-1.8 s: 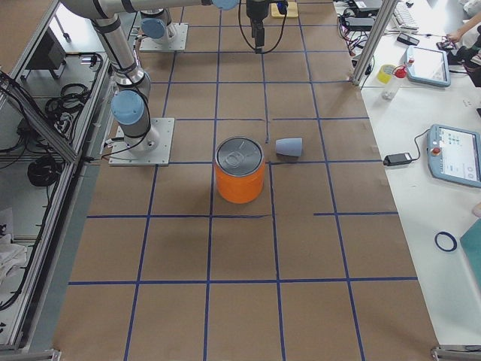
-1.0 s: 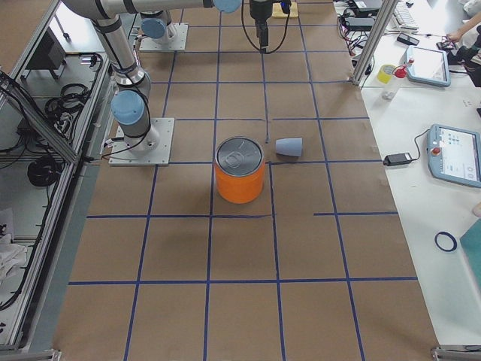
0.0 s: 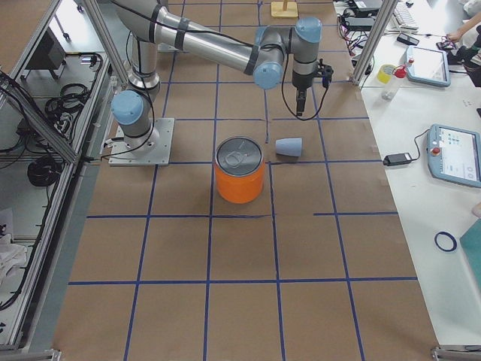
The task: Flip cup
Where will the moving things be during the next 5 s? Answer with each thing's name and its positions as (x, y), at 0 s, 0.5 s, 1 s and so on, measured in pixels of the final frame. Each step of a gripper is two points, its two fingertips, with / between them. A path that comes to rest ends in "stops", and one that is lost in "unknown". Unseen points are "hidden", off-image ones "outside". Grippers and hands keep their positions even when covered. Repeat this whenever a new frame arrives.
light blue cup: (289, 147) (289, 147) (289, 147) (289, 147) (288, 147) (288, 147) (282, 124) (275, 96) (268, 70) stops
robot's right gripper: (301, 101)/(299, 117) (305, 123)/(303, 138) (304, 130)/(302, 146) (300, 136)/(298, 152) (299, 141)/(298, 156) (297, 144)/(297, 157) (297, 132)/(300, 146) (288, 89)/(296, 100) (264, 62)/(277, 68) (258, 64)/(272, 66) (260, 66)/(275, 65)

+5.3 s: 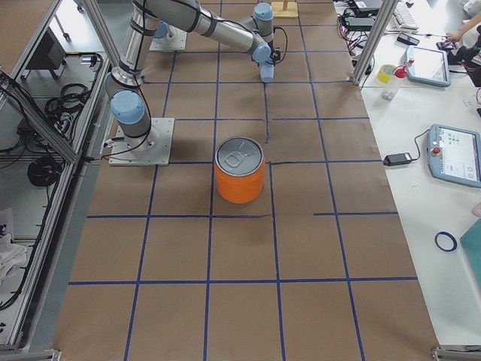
light blue cup: (267, 71) (267, 69) (268, 67) (268, 66) (268, 66) (268, 66) (268, 66) (268, 66) (274, 60) (282, 51) (290, 36)
robot's left gripper: outside outside outside outside (265, 13)/(269, 19) (271, 35)/(274, 39) (275, 53)/(279, 55) (272, 63)/(276, 66) (274, 67)/(275, 68) (285, 54)/(286, 55) (298, 34)/(298, 34)
robot's right gripper: (260, 66)/(274, 66) (261, 64)/(276, 64) (266, 56)/(283, 57) (269, 53)/(287, 59) (262, 44)/(277, 55) (249, 31)/(261, 44) (257, 31)/(266, 46) (257, 34)/(266, 49) (265, 34)/(272, 49) (271, 36)/(277, 50) (274, 38)/(280, 52)

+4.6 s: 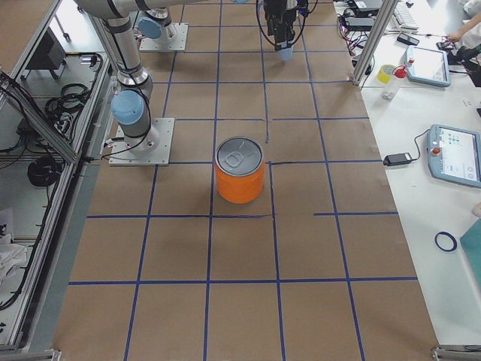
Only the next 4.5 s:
light blue cup: (285, 48) (291, 32) (294, 23) (290, 27) stops
robot's left gripper: (290, 49)/(290, 49) (299, 29)/(299, 29) (297, 26)/(297, 27) (292, 32)/(292, 32) (291, 30)/(291, 33) (287, 13)/(288, 23) outside outside outside outside

